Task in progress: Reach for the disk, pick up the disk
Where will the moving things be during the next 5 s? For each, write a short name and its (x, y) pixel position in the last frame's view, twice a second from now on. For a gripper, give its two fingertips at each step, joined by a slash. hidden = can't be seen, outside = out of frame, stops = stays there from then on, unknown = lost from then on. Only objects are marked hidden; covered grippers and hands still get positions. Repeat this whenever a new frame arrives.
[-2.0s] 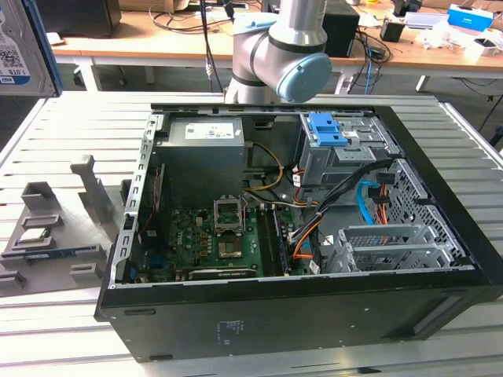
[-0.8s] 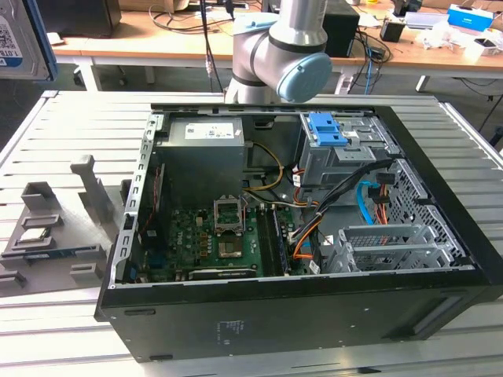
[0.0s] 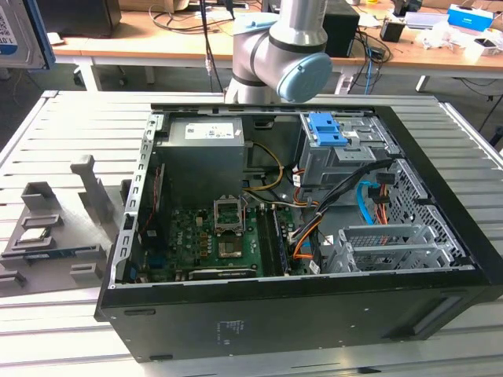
hard disk in blue caddy: (20, 34) (20, 30) (23, 26) (28, 21) (33, 21) (39, 21) (45, 21) (51, 21) (60, 21) (74, 22) (93, 22)

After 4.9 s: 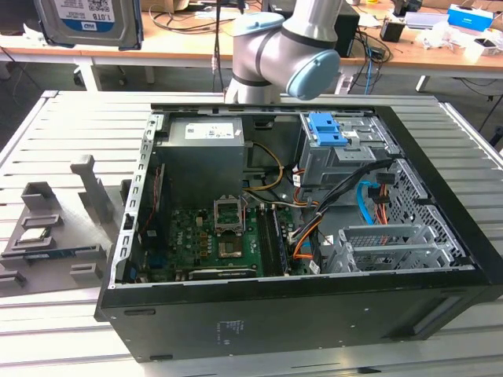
hard disk in blue caddy: (90, 22) (105, 23) (119, 25) (133, 26) (146, 27) (160, 28) (169, 30) (179, 31) (189, 32) (199, 34) (206, 37)
gripper: outside outside outside outside outside outside/(153, 2) outside/(165, 6) (174, 2)/(174, 10) (183, 6)/(184, 14) (195, 12)/(196, 20) (206, 24)/(207, 33)

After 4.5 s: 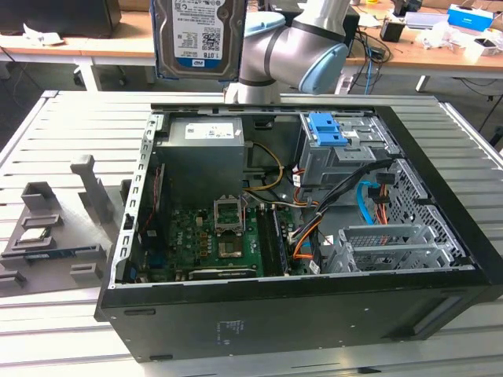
hard disk in blue caddy: (199, 34) (206, 37) (214, 40) (221, 43) (229, 46) (235, 50) (242, 54) (248, 59) (254, 61) (258, 62) (260, 65)
gripper: (195, 12)/(196, 20) (206, 24)/(207, 33) (217, 36)/(219, 45) (222, 40)/(224, 49) (223, 35)/(224, 45) (224, 38)/(225, 49) (232, 44)/(233, 55) (240, 52)/(242, 63) (251, 54)/(252, 65) (253, 54)/(254, 65) (253, 58)/(255, 69)

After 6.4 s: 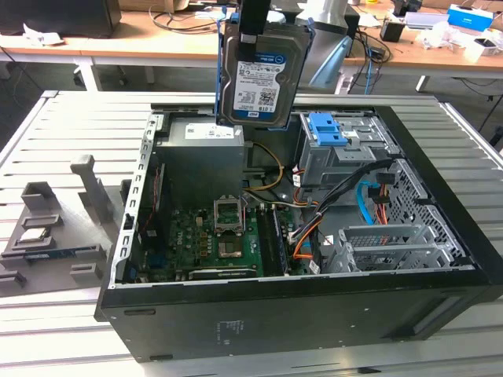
hard disk in blue caddy: (262, 75) (263, 78) (263, 81) (263, 82) (264, 85) (264, 88) (265, 90) (265, 92) (266, 95) (267, 97) (267, 100)
gripper: (256, 67)/(258, 78) (257, 71)/(259, 83) (257, 74)/(259, 86) (258, 76)/(260, 88) (258, 79)/(261, 91) (259, 81)/(261, 94) (259, 83)/(262, 96) (260, 85)/(262, 98) (261, 88)/(263, 101) (261, 90)/(263, 103) (262, 92)/(264, 106)

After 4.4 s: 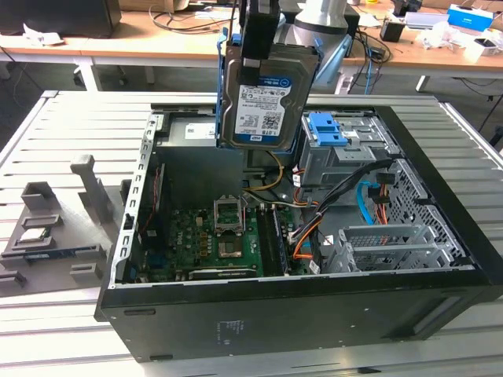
hard disk in blue caddy: (266, 97) (267, 99) (267, 101) (268, 104) (268, 106) (269, 108) (269, 110) (270, 113) (270, 115) (270, 116) (271, 119)
gripper: (261, 90)/(263, 103) (262, 92)/(264, 105) (262, 95)/(265, 109) (263, 97)/(265, 111) (263, 100)/(266, 114) (264, 102)/(266, 116) (264, 104)/(267, 119) (265, 106)/(267, 121) (265, 108)/(268, 122) (266, 110)/(268, 124) (266, 112)/(269, 127)

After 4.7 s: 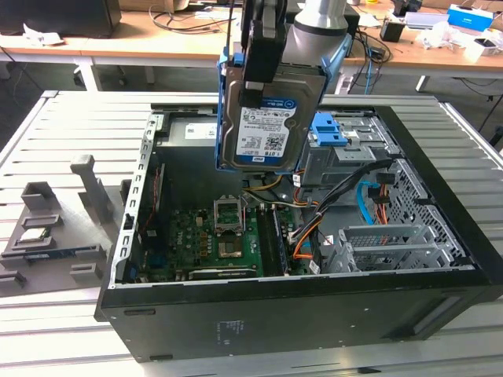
hard disk in blue caddy: (270, 117) (271, 120) (272, 125) (273, 131) (275, 137) (276, 144) (278, 152) (280, 162) (281, 171) (283, 181) (284, 188)
gripper: (266, 110)/(268, 125) (267, 114)/(269, 129) (268, 120)/(271, 135) (270, 126)/(273, 142) (271, 132)/(275, 149) (273, 137)/(276, 154) (274, 141)/(277, 158) (275, 145)/(278, 163) (277, 153)/(281, 172) (280, 165)/(284, 185) (284, 180)/(289, 202)

